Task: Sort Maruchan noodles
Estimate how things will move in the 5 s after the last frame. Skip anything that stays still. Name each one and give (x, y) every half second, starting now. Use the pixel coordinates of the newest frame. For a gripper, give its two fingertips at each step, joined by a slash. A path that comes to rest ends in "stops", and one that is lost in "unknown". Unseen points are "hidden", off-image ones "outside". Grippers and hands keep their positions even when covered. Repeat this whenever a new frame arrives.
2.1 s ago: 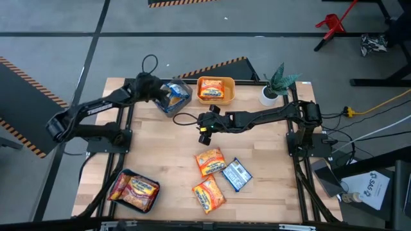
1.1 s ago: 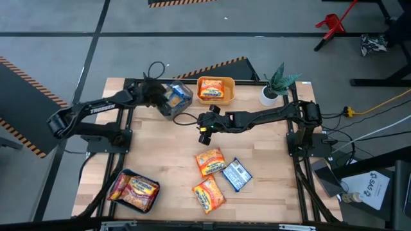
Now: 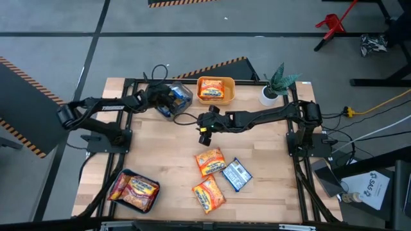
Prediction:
orange Maruchan noodle packet: (211, 162) (211, 162) (211, 162) (211, 159) (211, 155) (211, 152) (211, 150) stops
robot's left gripper: (177, 98)/(177, 98) (176, 102)/(176, 102) (178, 131)/(177, 133) (190, 153)/(190, 158) (191, 162)/(193, 167) (193, 156)/(196, 160) (196, 154)/(198, 158) (199, 148)/(199, 148) (190, 140)/(190, 141) (189, 144)/(190, 144) (192, 151)/(193, 152)
robot's right gripper: (196, 128)/(199, 121) (218, 145)/(221, 138) (224, 171)/(230, 164) (216, 159)/(224, 151) (214, 159)/(223, 153) (215, 149)/(225, 146) (214, 146)/(222, 141) (218, 146)/(219, 145) (224, 145)/(224, 145) (221, 144)/(221, 144) (221, 146)/(221, 146)

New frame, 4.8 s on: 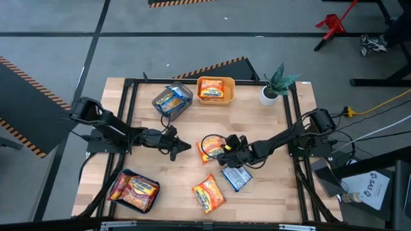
orange Maruchan noodle packet: (211, 149) (211, 148) (211, 148) (211, 149) (213, 150) (210, 148) (207, 145) (207, 145) (210, 141) (213, 127) (216, 100)
robot's left gripper: (191, 147)/(191, 148) (193, 149)/(194, 152) (193, 145)/(195, 148) (198, 152)/(201, 155) (200, 155)/(204, 157) (201, 160)/(204, 161) (199, 151)/(203, 152) (200, 146)/(204, 147) (202, 146)/(204, 146) (208, 131)/(210, 131) (223, 105)/(225, 106)
robot's right gripper: (221, 146)/(221, 146) (221, 146)/(221, 146) (222, 144)/(222, 144) (221, 145)/(221, 145) (220, 145)/(220, 145) (218, 147)/(218, 147) (216, 147)/(216, 147) (216, 148)/(216, 148) (218, 145)/(218, 145) (239, 134)/(239, 134) (243, 132)/(243, 132)

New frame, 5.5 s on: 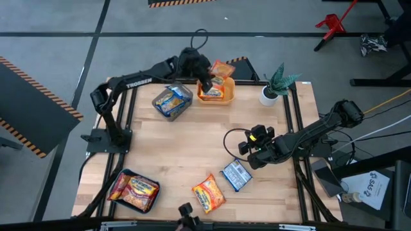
orange Maruchan noodle packet: (219, 73) (221, 78) (222, 82) (223, 85) stops
orange Maruchan noodle packet: (209, 194) (209, 194) (209, 194) (209, 194) (209, 194) (209, 194) (209, 194) (209, 194) (208, 194) (206, 180) (203, 156)
robot's left gripper: (213, 73)/(215, 76) (214, 80)/(217, 82) (218, 82)/(221, 82) (218, 82)/(222, 83) (218, 86)/(222, 87) (222, 87)/(228, 88) (228, 83)/(231, 83) (197, 98)/(193, 104) (173, 153)/(170, 164) (182, 176)/(180, 186) (186, 155)/(188, 163)
robot's right gripper: (245, 132)/(245, 132) (245, 133)/(245, 133) (245, 135)/(245, 135) (245, 134)/(245, 134) (245, 135)/(245, 135) (245, 135)/(245, 135) (245, 136)/(245, 136) (229, 163)/(229, 163) (214, 186)/(214, 186) (211, 174)/(211, 174) (208, 143)/(208, 143)

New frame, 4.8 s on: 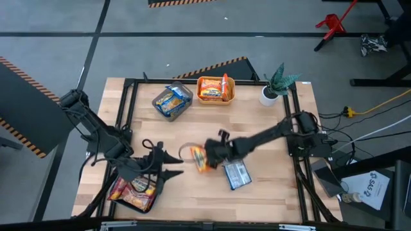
orange Maruchan noodle packet: (203, 158) (203, 153) (202, 148) (203, 145) (203, 144) (203, 144) (202, 144) (203, 143) (203, 143) (205, 143) (207, 124)
robot's left gripper: (183, 163)/(184, 172) (190, 140)/(193, 146) (191, 137)/(194, 142) (189, 142)/(192, 148) (185, 144)/(189, 149) (182, 145)/(185, 147) (181, 143)/(187, 145) (188, 145)/(194, 145) (197, 144)/(204, 144) (200, 144)/(205, 145) (205, 129)/(208, 129)
robot's right gripper: (209, 148)/(209, 148) (209, 145)/(209, 145) (208, 137)/(208, 137) (212, 136)/(212, 136) (217, 146)/(217, 146) (217, 148)/(217, 148) (217, 149)/(217, 149) (218, 148)/(218, 148) (215, 149)/(215, 149) (215, 149)/(215, 149) (226, 139)/(226, 139)

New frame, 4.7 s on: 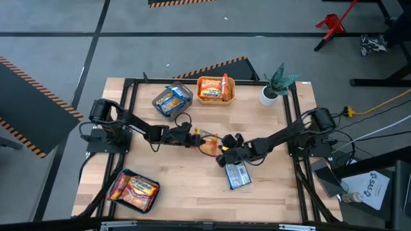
orange Maruchan noodle packet: (206, 142) (207, 112) (204, 76) (208, 81) (210, 81) (212, 82) (213, 82) (215, 82) (216, 83) stops
robot's left gripper: (203, 142)/(206, 142) (204, 113)/(206, 112) (200, 76)/(204, 75) (206, 81)/(209, 80) (208, 80)/(211, 78) (210, 78)/(213, 77) (210, 82)/(214, 80) (211, 81)/(215, 79) (209, 79)/(215, 78) (207, 79)/(212, 78) (200, 70)/(204, 67)
robot's right gripper: (218, 147)/(218, 147) (230, 135)/(230, 135) (231, 135)/(231, 135) stops

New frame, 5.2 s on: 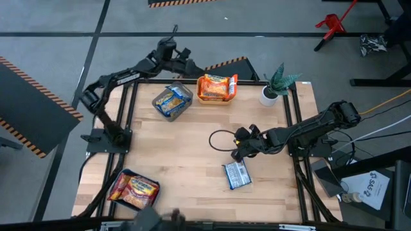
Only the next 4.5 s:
blue Maruchan noodle packet: (237, 174) (237, 174) (236, 172) (231, 170) (225, 170) (224, 171) (223, 172) (223, 172) stops
robot's left gripper: (204, 74)/(206, 72) (198, 110)/(195, 115) (193, 147)/(193, 156) (195, 144)/(197, 149) (203, 153)/(206, 157) (207, 156)/(210, 159) (206, 159)/(209, 162) (204, 163)/(208, 165) stops
robot's right gripper: (234, 141)/(234, 141) (244, 176)/(244, 176) (243, 181)/(243, 181) (239, 170)/(239, 170) (236, 169)/(236, 169) (236, 167)/(236, 167) (235, 170)/(235, 170) (234, 169)/(234, 169) (233, 171)/(233, 171) (231, 173)/(231, 173)

